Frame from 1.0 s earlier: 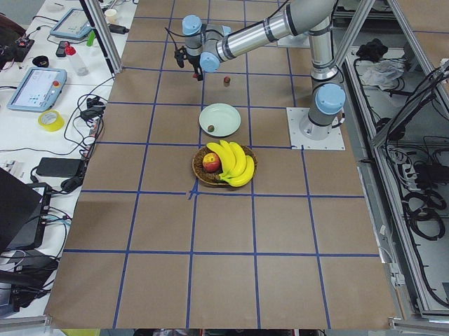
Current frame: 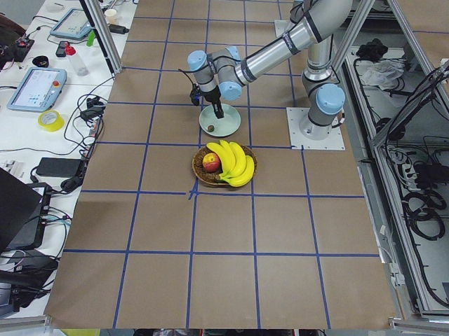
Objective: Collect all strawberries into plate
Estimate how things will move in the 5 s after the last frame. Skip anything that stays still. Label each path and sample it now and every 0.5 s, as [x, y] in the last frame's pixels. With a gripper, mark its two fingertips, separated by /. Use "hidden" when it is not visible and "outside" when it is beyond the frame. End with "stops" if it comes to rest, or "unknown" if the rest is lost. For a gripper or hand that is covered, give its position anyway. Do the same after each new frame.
red strawberry: [219, 116] [217, 125] stops
red strawberry: hidden hidden [227, 81] [227, 81] [227, 81] [227, 81] [227, 81] [226, 81] [222, 92] [217, 103] [221, 114]
robot's left gripper: [222, 119]/[221, 115] [218, 118]/[217, 108] [209, 96]/[209, 83] [216, 80]/[218, 66] [221, 83]/[225, 70] [222, 85]/[225, 72] [224, 86]/[227, 76] [223, 82]/[225, 78] [211, 79]/[212, 74] [211, 106]/[212, 101] [216, 116]/[218, 110]

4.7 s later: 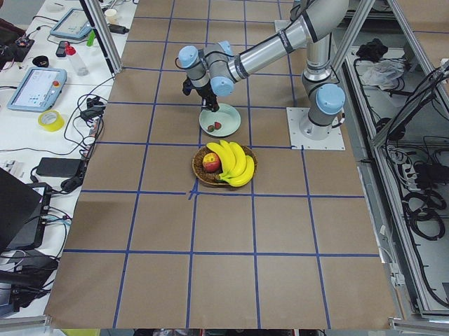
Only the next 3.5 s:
red strawberry: [215, 108] [226, 119] [230, 124] stops
robot's left gripper: [216, 113]/[217, 108] [212, 116]/[215, 106] [201, 107]/[204, 93] [194, 85]/[195, 72] [203, 68]/[201, 55] [207, 51]/[209, 38] [220, 48]/[223, 34] [222, 50]/[225, 36]

